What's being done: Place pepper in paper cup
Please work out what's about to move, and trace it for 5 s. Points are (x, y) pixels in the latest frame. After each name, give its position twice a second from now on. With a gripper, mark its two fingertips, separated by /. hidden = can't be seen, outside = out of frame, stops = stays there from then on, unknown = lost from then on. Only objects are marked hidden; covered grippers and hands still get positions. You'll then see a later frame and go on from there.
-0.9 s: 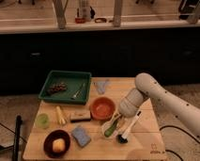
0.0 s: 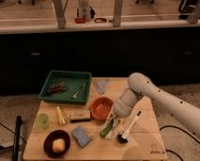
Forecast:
green pepper: (107, 128) (108, 128) (106, 127) (105, 126) stops
robot gripper: (105, 126)/(112, 130) (106, 125)/(114, 130) (101, 115)/(125, 129) (103, 114)/(127, 128) (104, 114)/(128, 127) stops

